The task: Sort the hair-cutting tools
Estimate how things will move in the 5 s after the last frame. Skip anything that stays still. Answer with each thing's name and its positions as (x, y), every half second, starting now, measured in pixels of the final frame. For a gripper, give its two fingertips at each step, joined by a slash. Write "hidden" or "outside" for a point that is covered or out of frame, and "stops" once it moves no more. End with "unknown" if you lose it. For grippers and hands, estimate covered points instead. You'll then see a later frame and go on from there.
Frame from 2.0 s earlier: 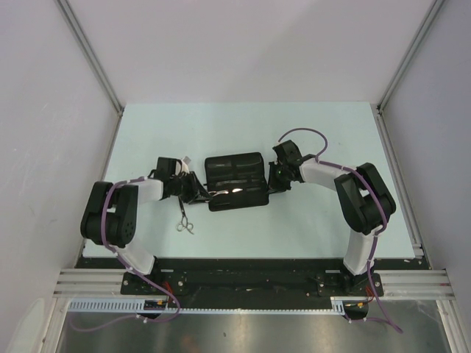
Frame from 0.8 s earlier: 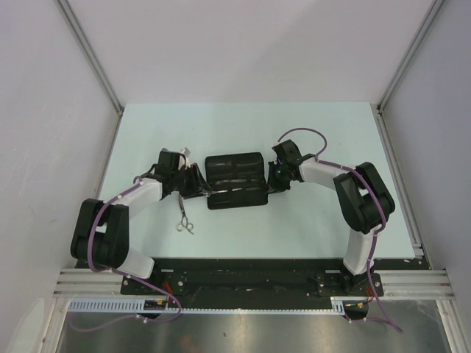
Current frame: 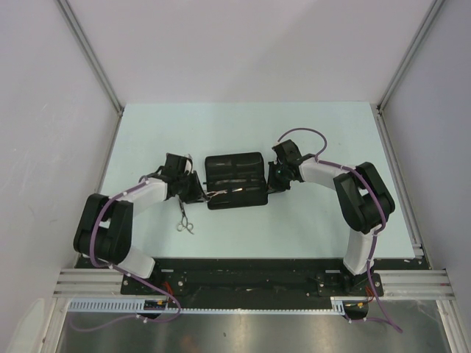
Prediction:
silver cutting scissors: (222, 192) (222, 193) (223, 194) (225, 193) (227, 192) (232, 190) stops
robot's left gripper: (203, 200)/(207, 198) (205, 199)/(205, 199) (207, 200)/(207, 200) (209, 202)/(209, 202) (216, 197)/(216, 197) (219, 196)/(219, 196) (223, 195)/(223, 195) (219, 193)/(229, 192) (189, 177)/(208, 172) (170, 209)/(186, 203) (175, 222)/(185, 218)
robot's right gripper: (265, 193)/(266, 193) (265, 193)/(266, 193) (265, 193)/(266, 193) (265, 193)/(266, 193) (265, 193)/(266, 193) (265, 193)/(266, 193) (265, 193)/(266, 193) (264, 192)/(266, 192) (261, 183)/(270, 183) (264, 176)/(273, 177) (266, 178)/(273, 179)

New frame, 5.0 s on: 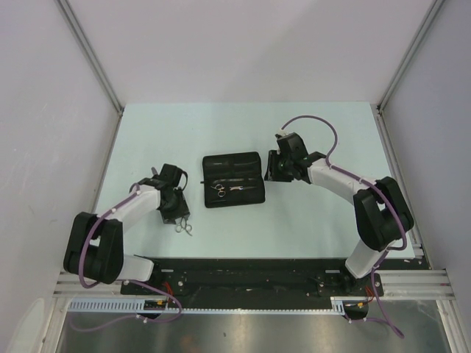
silver thinning shears: (183, 218) (184, 218) (185, 219) (185, 219) (186, 218) (187, 220) (191, 222) (200, 190) (209, 172) (210, 167) (209, 157)
robot's left gripper: (176, 222)/(186, 218) (183, 223)/(188, 221) (177, 215)/(190, 210) (134, 197)/(154, 185) (127, 196)/(149, 183) (125, 197)/(148, 183) (131, 196)/(155, 183) (160, 186)/(181, 177) (188, 160)/(201, 155) (205, 154)/(208, 153) (205, 143)/(205, 143)
robot's right gripper: (265, 179)/(273, 179) (260, 181)/(267, 181) (216, 209)/(223, 202) (190, 219)/(198, 211) (191, 219)/(195, 215) (192, 224)/(193, 223) (201, 223)/(201, 223) (211, 194)/(211, 194) (217, 172)/(217, 172) (219, 168)/(219, 168) (219, 164)/(237, 154)

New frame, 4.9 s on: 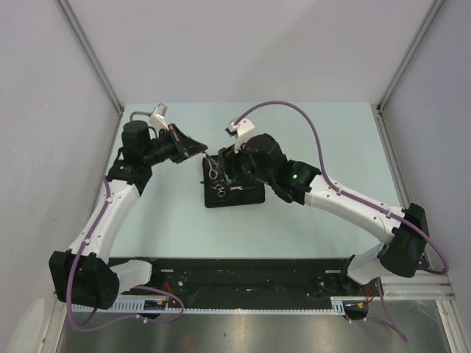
silver thinning shears: (209, 162) (213, 121) (218, 105) (223, 106) (227, 110) (246, 143) (261, 179) (264, 190) (265, 193) (265, 196) (265, 197)
robot's left gripper: (206, 146)/(206, 146) (202, 103)/(202, 103) (207, 92)/(207, 92) (212, 97)/(212, 97) (212, 101)/(212, 93) (216, 158)/(222, 149) (215, 196)/(217, 194) (201, 206)/(203, 206) (196, 202)/(201, 200) (204, 201)/(210, 199) (205, 205)/(208, 204)
robot's right gripper: (217, 168)/(232, 159) (242, 126)/(262, 127) (227, 115)/(237, 118) (228, 110)/(231, 113) (229, 110)/(230, 110) (257, 137)/(257, 137) (273, 187)/(273, 187) (273, 191)/(274, 191) (272, 195)/(272, 195) stops

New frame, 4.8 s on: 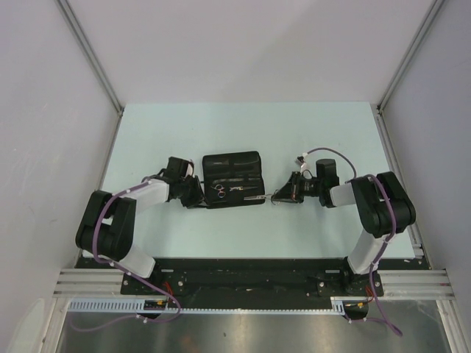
silver thinning shears: (265, 197) (265, 198) (263, 198) (257, 198) (250, 198) (247, 198) stops
robot's right gripper: (272, 198)/(272, 198) (273, 199)/(273, 199) (270, 200)/(270, 200) (263, 199)/(263, 199) (256, 198)/(256, 198) (251, 196)/(253, 198) (254, 192)/(261, 194) (259, 192)/(267, 194) (262, 192)/(271, 192) (262, 200)/(266, 200) (260, 197)/(260, 197)

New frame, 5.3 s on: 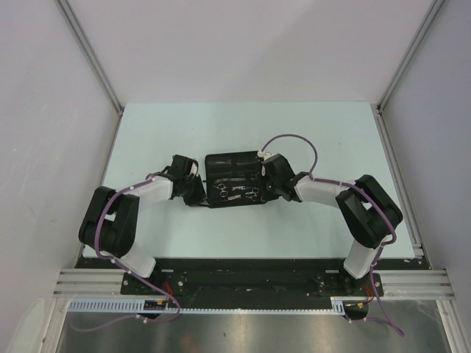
black zippered tool case: (235, 179) (235, 179) (235, 179) (235, 179) (235, 179) (235, 179) (235, 179) (235, 181) (233, 182) (233, 188) (233, 189)
robot's left gripper: (208, 204)/(209, 204) (208, 204)/(209, 204) (207, 204)/(210, 204) (199, 193)/(208, 190) (186, 168)/(205, 163) (193, 147)/(210, 142) (196, 149)/(213, 146) (212, 156)/(220, 154) (213, 163)/(219, 162) (219, 190)/(226, 189) (215, 190)/(223, 188)
robot's right gripper: (258, 198)/(258, 198) (255, 199)/(255, 199) (253, 198)/(253, 198) (256, 176)/(260, 175) (238, 198)/(238, 198) (241, 213)/(241, 213) (255, 214)/(255, 213) (256, 209)/(256, 209) (256, 200)/(256, 200) (255, 184)/(260, 185) (257, 186)/(267, 188)

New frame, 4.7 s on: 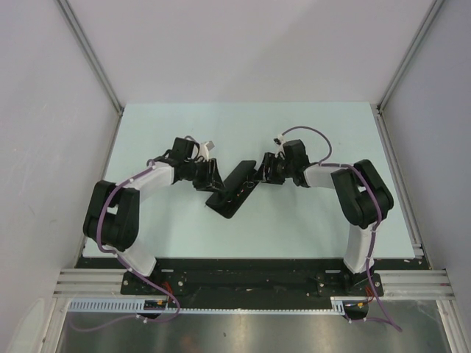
black zippered tool case: (233, 189) (233, 189) (233, 189) (233, 189) (233, 188) (233, 183) (229, 179) (226, 181) (225, 183) (224, 159) (221, 131)
robot's left gripper: (219, 190)/(226, 189) (213, 189)/(222, 188) (213, 190)/(221, 188) (215, 191)/(221, 190) (213, 190)/(221, 189) (209, 183)/(227, 183) (220, 181)/(231, 181) (219, 174)/(226, 174) (225, 177)/(227, 177) (223, 154)/(225, 154) (216, 115)/(218, 113)
robot's right gripper: (253, 179)/(262, 181) (248, 184)/(260, 184) (232, 185)/(246, 189) (234, 187)/(240, 191) (236, 186)/(236, 186) (239, 181)/(239, 181) (236, 180)/(236, 180) (231, 183)/(231, 183) (229, 187)/(230, 187) (245, 174)/(253, 173) (230, 180)/(241, 174)

